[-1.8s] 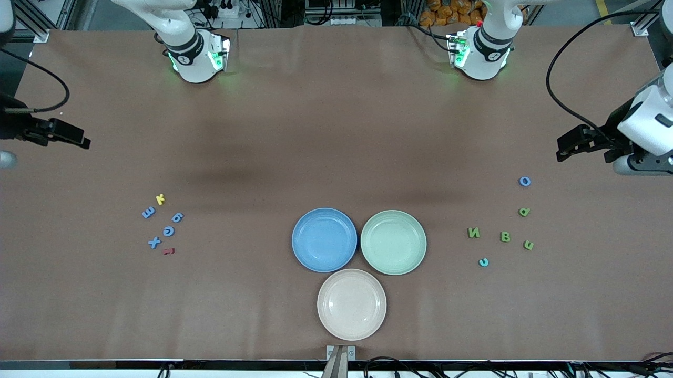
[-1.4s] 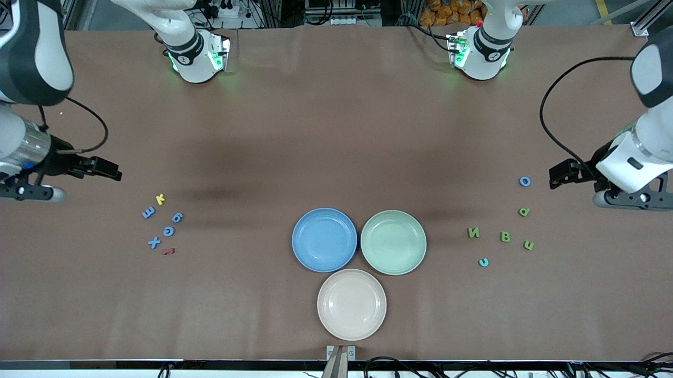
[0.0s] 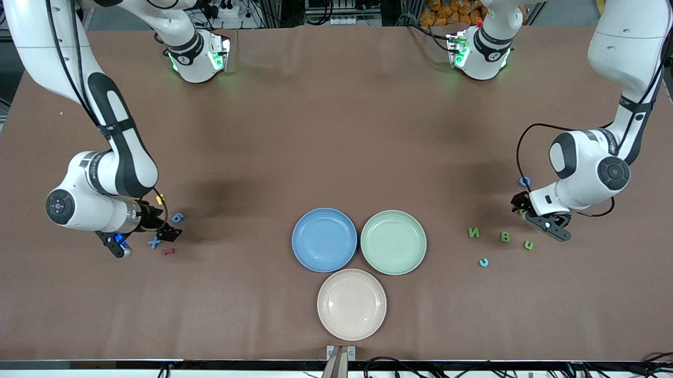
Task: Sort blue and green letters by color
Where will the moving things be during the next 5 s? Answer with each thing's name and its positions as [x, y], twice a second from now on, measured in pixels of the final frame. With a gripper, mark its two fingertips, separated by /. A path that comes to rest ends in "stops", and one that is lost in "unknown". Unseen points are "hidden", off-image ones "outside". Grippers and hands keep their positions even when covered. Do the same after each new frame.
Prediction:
blue lowercase letter g: [177, 217] [177, 217] [177, 217] [177, 217] [177, 217] hidden hidden [292, 237] [301, 249] [313, 252] [316, 252]
robot's left gripper: [515, 211]/[541, 225] [514, 211]/[539, 224] [513, 210]/[532, 220] [518, 211]/[529, 217] [519, 211]/[527, 215] [507, 214]/[515, 216] [480, 221]/[489, 222] [432, 230]/[440, 229] [411, 238]/[420, 236] [402, 240]/[427, 236] [428, 247]/[457, 243]
robot's right gripper: [162, 213]/[179, 232] [169, 214]/[186, 232] [173, 209]/[190, 227] [177, 212]/[188, 225] [180, 216]/[185, 221] [193, 219]/[198, 225] [233, 224]/[236, 231] [289, 228]/[291, 236] [302, 244]/[303, 255] [290, 232]/[297, 258] [243, 226]/[259, 249]

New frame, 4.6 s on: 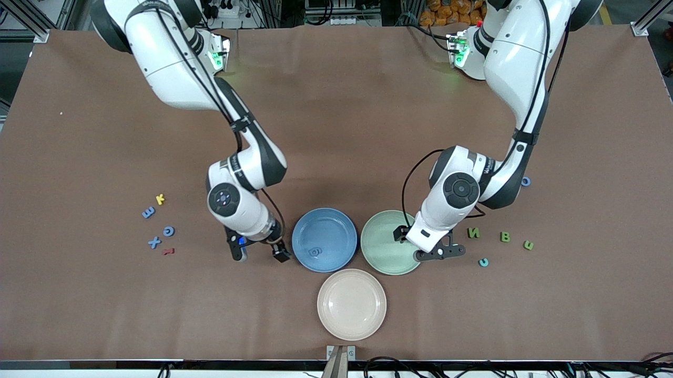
green letter N: [473, 232] hidden hidden hidden hidden hidden hidden hidden hidden [395, 236] [395, 236]
robot's left gripper: [402, 240]/[430, 237] [437, 247]/[466, 244] [458, 238]/[487, 238] [463, 233]/[489, 234] [466, 234]/[479, 234] [467, 237]/[477, 237] [452, 238]/[462, 237] [412, 231]/[422, 229] [401, 233]/[414, 229] [412, 239]/[441, 235] [459, 239]/[489, 240]
robot's right gripper: [280, 229]/[289, 254] [236, 226]/[252, 247] [184, 223]/[206, 238] [155, 224]/[180, 232] [151, 225]/[175, 233] [156, 227]/[181, 234] [160, 228]/[183, 234] [165, 231]/[176, 234] [167, 229]/[178, 232] [174, 227]/[184, 230] [214, 228]/[223, 233]

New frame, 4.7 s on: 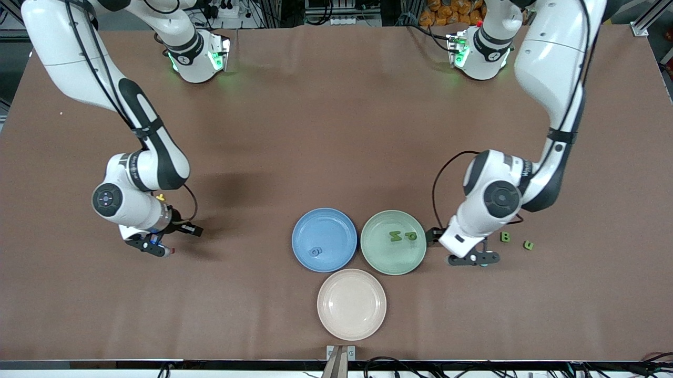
blue capital letter G: hidden hidden [300, 229] [319, 240] [327, 245] stops
green letter B: [505, 236] hidden [505, 236] [505, 236] [504, 236] [499, 238] [476, 240] [435, 237] [417, 236] [406, 235] [406, 235]
robot's left gripper: [432, 241]/[462, 239] [470, 236]/[500, 239] [495, 234]/[525, 240] [492, 232]/[520, 238] [493, 233]/[513, 238] [497, 236]/[505, 238] [474, 242]/[483, 243] [417, 233]/[425, 232] [398, 233]/[414, 230] [432, 240]/[461, 240] [483, 241]/[513, 249]
robot's right gripper: [186, 227]/[196, 231] [237, 226]/[246, 233] [285, 224]/[291, 233] [316, 233]/[320, 244] [290, 230]/[304, 252] [239, 239]/[262, 252] [179, 235]/[207, 238] [141, 242]/[169, 231] [136, 247]/[161, 231] [139, 252]/[163, 234] [140, 253]/[164, 235]

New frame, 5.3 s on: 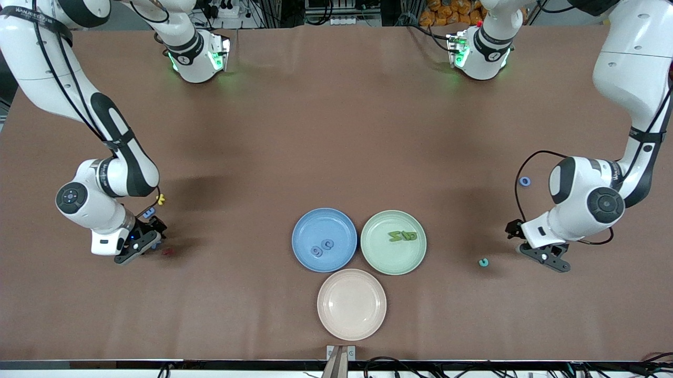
blue letter X: [154, 243] [159, 245] [164, 247] hidden hidden [299, 232] [304, 234] [311, 237] stops
robot's left gripper: [510, 238]/[539, 250] [511, 238]/[538, 251] [517, 241]/[535, 250] [522, 245]/[530, 249] [482, 246]/[491, 249] [426, 237]/[435, 237] [403, 234]/[416, 233] [421, 245]/[450, 245] [483, 256]/[513, 258] [524, 258]/[556, 257] [558, 216]/[597, 215]
robot's right gripper: [143, 252]/[163, 237] [148, 250]/[158, 243] [155, 252]/[164, 245] [176, 251]/[186, 246] [227, 242]/[237, 240] [279, 232]/[288, 236] [305, 232]/[312, 241] [271, 233]/[290, 250] [208, 233]/[231, 246] [152, 220]/[169, 238] [145, 212]/[158, 232]

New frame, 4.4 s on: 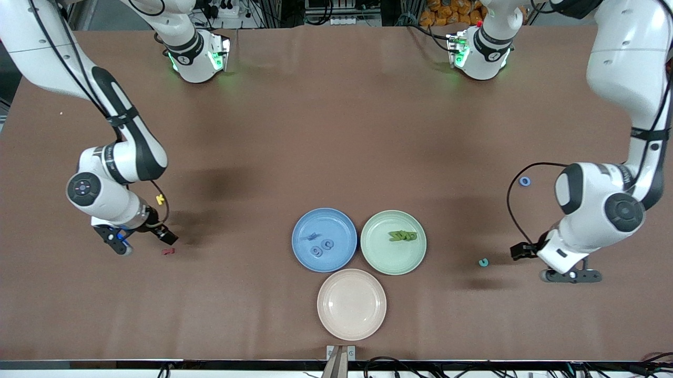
blue letter E: hidden hidden [148, 212] [148, 212] [153, 213] [162, 215] [186, 224] [242, 233] [294, 236] [307, 231] [308, 229]
robot's left gripper: [516, 258]/[548, 258] [556, 226]/[594, 224] [569, 165]/[611, 163] [579, 116]/[625, 115] [579, 121]/[625, 120] [577, 127]/[621, 126] [572, 129]/[616, 128] [569, 129]/[614, 129] [571, 129]/[616, 129] [572, 133]/[617, 132] [572, 138]/[616, 137]
robot's right gripper: [156, 222]/[174, 239] [144, 212]/[158, 232] [150, 206]/[163, 226] [143, 203]/[156, 222] [147, 208]/[154, 218] [151, 211]/[156, 216] [181, 222]/[185, 228] [241, 231]/[244, 238] [295, 234]/[296, 242] [309, 227]/[310, 240] [288, 224]/[295, 250]

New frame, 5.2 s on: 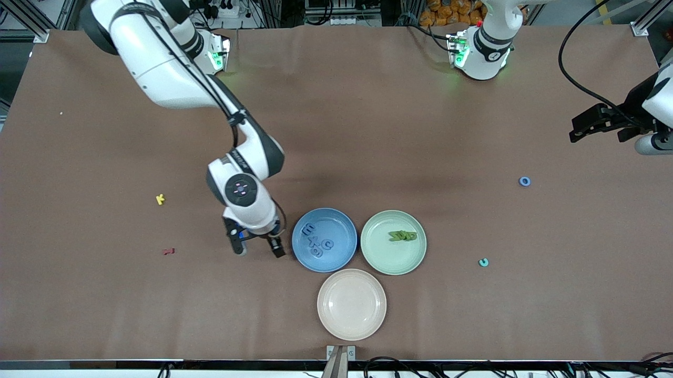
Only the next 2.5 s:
robot's right gripper: [269, 225]/[280, 251] [200, 215]/[221, 233] [168, 203]/[197, 210] [139, 179]/[172, 180] [102, 167]/[142, 165] [54, 149]/[100, 146]

